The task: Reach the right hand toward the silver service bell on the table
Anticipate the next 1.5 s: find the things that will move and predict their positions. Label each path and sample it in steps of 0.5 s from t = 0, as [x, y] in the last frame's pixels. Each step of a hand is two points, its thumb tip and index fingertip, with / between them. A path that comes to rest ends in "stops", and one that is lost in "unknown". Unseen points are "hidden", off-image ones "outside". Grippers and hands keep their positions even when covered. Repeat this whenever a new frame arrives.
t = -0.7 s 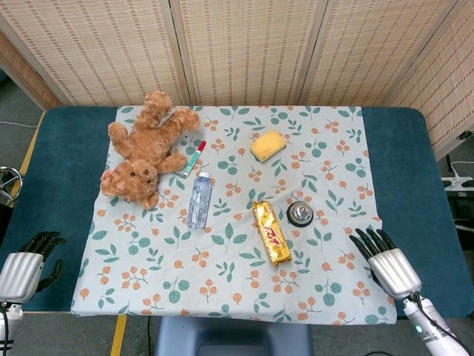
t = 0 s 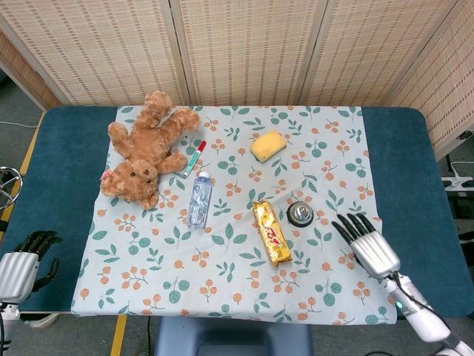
right robot hand: [355, 254]/[332, 222] [316, 230]/[294, 205] [304, 228]/[283, 205] [304, 228]/[283, 206]

